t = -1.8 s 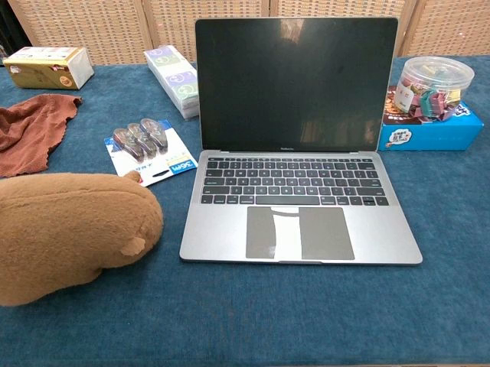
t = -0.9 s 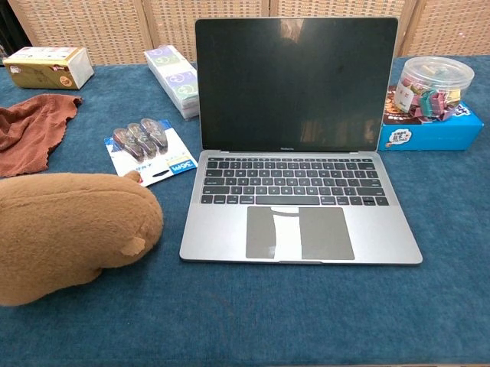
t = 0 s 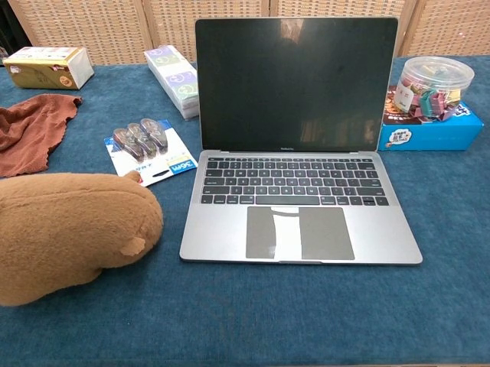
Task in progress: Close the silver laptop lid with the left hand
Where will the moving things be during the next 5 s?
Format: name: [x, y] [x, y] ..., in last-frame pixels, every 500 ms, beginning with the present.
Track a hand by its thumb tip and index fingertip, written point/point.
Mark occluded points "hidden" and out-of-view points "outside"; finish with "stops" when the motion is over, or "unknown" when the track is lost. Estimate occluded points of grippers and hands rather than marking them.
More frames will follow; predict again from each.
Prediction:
black five-fingered robot hand: outside outside outside outside [287, 2]/[318, 0] [280, 17]/[314, 0] [275, 36]/[311, 5] [275, 43]/[314, 13] [270, 41]/[317, 14] [265, 37]/[322, 9] [264, 57]/[329, 27]

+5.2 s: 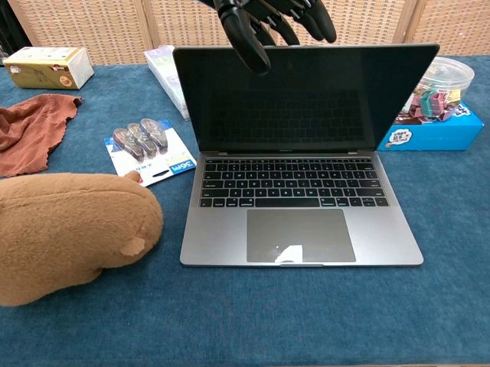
silver laptop: [301, 154] [302, 163] [302, 177] [303, 198] [303, 209] [301, 209] stops
black five-fingered robot hand: [263, 72]/[332, 41] [258, 94]/[332, 62] [263, 124]/[342, 87] [273, 176]/[353, 134] [279, 246]/[353, 198] [273, 289]/[343, 238] [261, 305]/[331, 252] [256, 213]/[325, 167] [161, 96]/[222, 47] [36, 51]/[88, 0] outside

